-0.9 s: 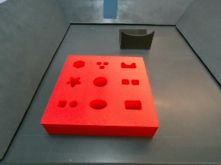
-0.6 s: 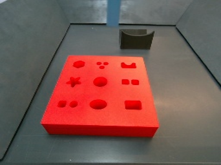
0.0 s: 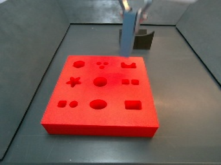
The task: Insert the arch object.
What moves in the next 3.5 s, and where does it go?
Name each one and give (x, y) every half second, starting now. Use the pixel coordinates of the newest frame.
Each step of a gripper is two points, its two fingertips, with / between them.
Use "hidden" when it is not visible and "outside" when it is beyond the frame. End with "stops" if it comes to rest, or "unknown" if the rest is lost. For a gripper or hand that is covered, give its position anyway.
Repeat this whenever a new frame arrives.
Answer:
blue arch peg: (128, 34) (127, 50) (129, 51) (134, 48) (134, 48) (132, 49) (130, 51) (128, 58)
gripper: (139, 30)/(123, 27) (135, 50)/(123, 45) (135, 52)/(126, 45) (138, 48)/(133, 42) (135, 50)/(133, 43) (133, 50)/(132, 43) (131, 52)/(130, 45) (129, 60)/(128, 53)

